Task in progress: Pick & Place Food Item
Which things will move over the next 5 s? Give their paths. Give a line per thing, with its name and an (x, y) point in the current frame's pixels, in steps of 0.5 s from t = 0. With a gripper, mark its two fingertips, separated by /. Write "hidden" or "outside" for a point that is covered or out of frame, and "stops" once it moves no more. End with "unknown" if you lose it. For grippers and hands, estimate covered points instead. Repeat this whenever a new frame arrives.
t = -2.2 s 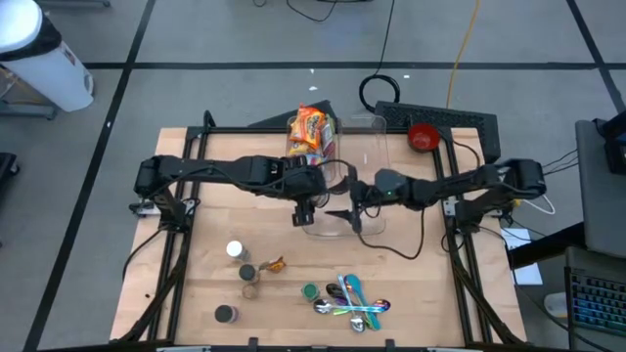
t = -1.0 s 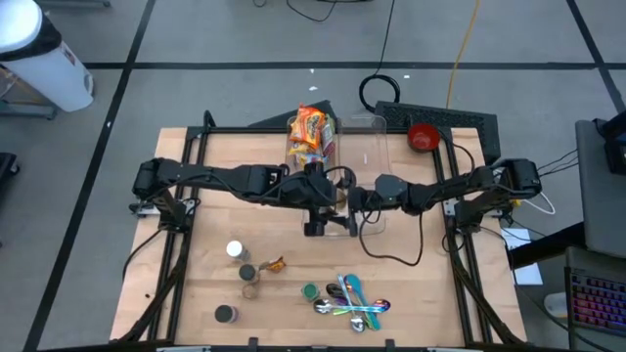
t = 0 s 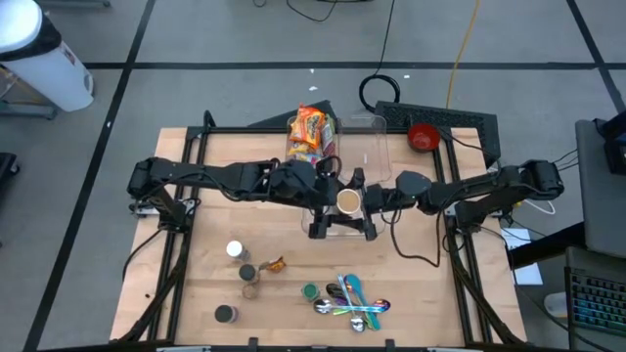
spice jar with tan lid: (350, 203) (354, 199) (359, 194) (368, 187) (371, 188) (372, 189) (370, 189) (366, 190) stops
robot's left gripper: (354, 191)/(352, 214) (354, 193)/(352, 216) (344, 185)/(342, 208) (339, 167)/(342, 182) (369, 183)/(374, 205) (374, 186)/(376, 208) (369, 183)/(373, 205) (369, 185)/(372, 204) (365, 179)/(368, 199) (364, 170)/(368, 190) (361, 180)/(364, 198)
robot's right gripper: (333, 221)/(329, 197) (335, 222)/(331, 202) (354, 208)/(355, 190) (362, 200)/(365, 183) (359, 201)/(361, 184) (360, 203)/(361, 184) (359, 201)/(362, 183) (359, 204)/(361, 185) (359, 205)/(361, 186) (360, 212)/(363, 191) (376, 202)/(379, 180)

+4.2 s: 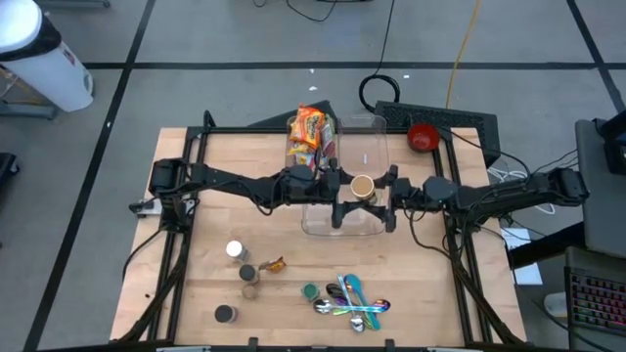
spice jar with tan lid: (363, 190) (363, 190) (363, 191) (363, 191) (363, 190) (371, 173) (370, 141) (362, 128) (353, 130) stops
robot's left gripper: (365, 179)/(368, 199) (363, 171)/(366, 190) (362, 185)/(365, 203) (362, 186)/(365, 204) (362, 185)/(365, 204) (348, 174)/(352, 197) (316, 157)/(320, 176) stops
robot's right gripper: (359, 207)/(361, 187) (365, 213)/(368, 191) (374, 195)/(377, 171) (360, 202)/(361, 178) (360, 199)/(361, 181) (370, 183)/(373, 164) (366, 139)/(374, 124) (350, 130)/(358, 120) (346, 133)/(354, 124) (344, 134)/(355, 119) (361, 155)/(367, 137)

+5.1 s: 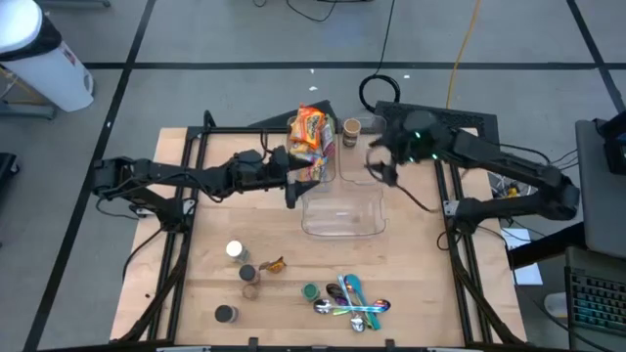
robot's left gripper: (315, 163)/(320, 181) (256, 206)/(263, 222) (221, 233)/(236, 242) (224, 240)/(241, 250) (224, 242)/(242, 252) (228, 244)/(240, 251) (222, 246)/(242, 255) (226, 246)/(243, 253) (226, 248)/(241, 254) (220, 234)/(233, 240) (272, 190)/(282, 201)
robot's right gripper: (364, 167)/(369, 148) (368, 193)/(369, 173) (366, 194)/(367, 173) (367, 198)/(367, 178) (367, 199)/(367, 178) (367, 199)/(367, 178) (368, 199)/(366, 178) (368, 199)/(367, 178) (368, 199)/(367, 178) (368, 199)/(367, 178) (365, 207)/(361, 185)

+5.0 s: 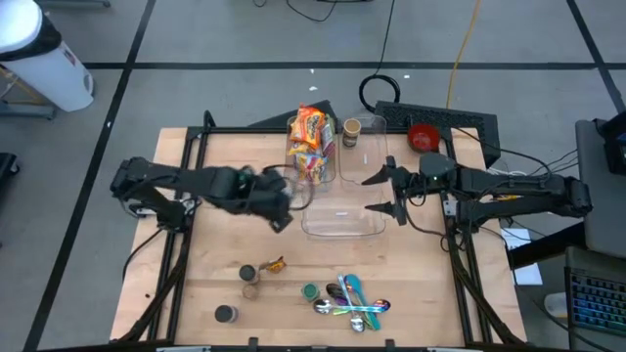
spice jar with white lid: hidden hidden (337, 206) (344, 204) (360, 194) (376, 184) (371, 185) (367, 187) (366, 190) (366, 194) (365, 197)
robot's left gripper: (272, 190)/(282, 201) (322, 194)/(323, 210) (331, 201)/(331, 217) (340, 196)/(341, 216) (358, 181)/(359, 204) (361, 174)/(363, 191) (379, 182)/(381, 200) (379, 191)/(379, 205) (376, 194)/(376, 208) (372, 195)/(372, 209) (371, 196)/(371, 210)
robot's right gripper: (365, 207)/(361, 185) (345, 222)/(340, 200) (336, 223)/(331, 202) (343, 216)/(340, 204) (373, 203)/(373, 191) (374, 195)/(374, 182) (368, 197)/(368, 185) (368, 200)/(368, 185) (375, 200)/(376, 174) (380, 197)/(380, 171) (366, 205)/(365, 179)

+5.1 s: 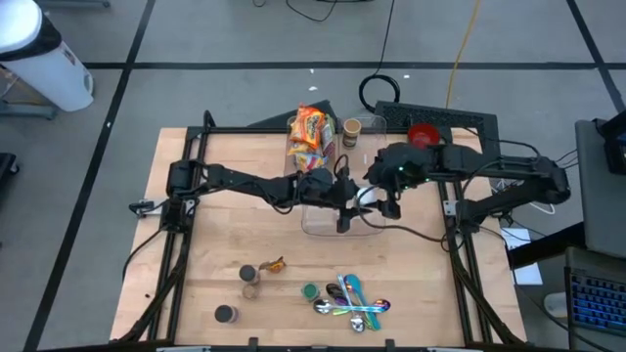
spice jar with white lid: (365, 198) (365, 198) (366, 198) (371, 185) (379, 152) (381, 131) (377, 133) (373, 135) stops
robot's left gripper: (371, 196)/(371, 209) (371, 195)/(371, 209) (371, 195)/(371, 209) (360, 180)/(362, 204) (327, 164)/(329, 177) (323, 164)/(326, 177) (323, 164)/(326, 178) (323, 165)/(326, 177) (323, 164)/(326, 178) (323, 165)/(326, 178) (325, 174)/(327, 184)
robot's right gripper: (365, 206)/(364, 180) (362, 211)/(361, 189) (364, 206)/(363, 193) (370, 205)/(370, 193) (372, 156)/(376, 144) (371, 133)/(377, 125) (368, 135)/(374, 127) (368, 136)/(375, 129) (368, 133)/(378, 119) (372, 171)/(375, 153) (387, 214)/(382, 195)

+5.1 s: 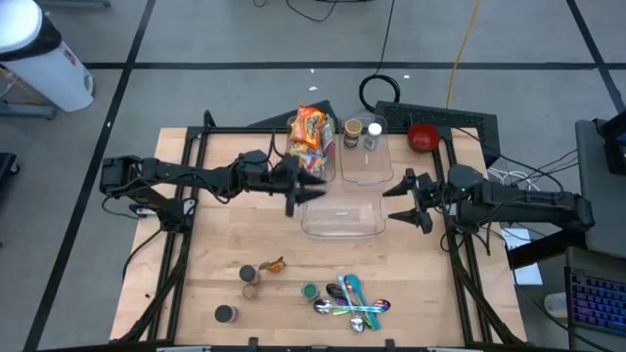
small orange snack packet: (273, 265) (273, 265) (273, 265) (273, 265) (284, 252) (297, 236) (313, 217) (334, 203) (343, 208) (344, 209) (348, 209)
robot's left gripper: (326, 182)/(326, 193) (305, 233)/(305, 246) (261, 254)/(268, 271) (260, 255)/(267, 270) (263, 258)/(266, 268) (270, 254)/(270, 254) (302, 213)/(302, 214) (323, 200)/(323, 200) (331, 201)/(331, 201) stops
robot's right gripper: (389, 215)/(383, 196) (389, 220)/(383, 201) (389, 220)/(383, 201) (389, 220)/(383, 200) (389, 220)/(383, 200) (389, 219)/(383, 200) (386, 216)/(379, 197) (371, 209)/(365, 191) (353, 216)/(347, 196) (343, 214)/(339, 199) (342, 205)/(342, 204)

